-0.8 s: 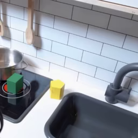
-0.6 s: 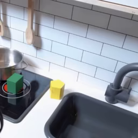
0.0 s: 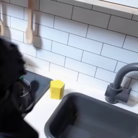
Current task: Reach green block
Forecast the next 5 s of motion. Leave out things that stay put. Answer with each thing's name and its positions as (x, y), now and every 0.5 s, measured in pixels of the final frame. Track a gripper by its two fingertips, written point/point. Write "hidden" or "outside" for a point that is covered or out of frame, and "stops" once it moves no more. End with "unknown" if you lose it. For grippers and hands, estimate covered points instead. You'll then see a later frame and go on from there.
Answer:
gripper: outside (7, 117)/(34, 129) (4, 97)/(27, 106) (3, 85)/(24, 93) (8, 75)/(27, 81) (7, 68)/(25, 74) (1, 67)/(19, 73) outside/(15, 74) outside/(11, 76) (4, 74)/(20, 79) (7, 76)/(23, 81)

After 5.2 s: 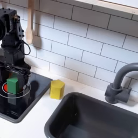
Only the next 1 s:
gripper: (7, 77)/(23, 82) (7, 80)/(22, 85) (8, 84)/(23, 90)

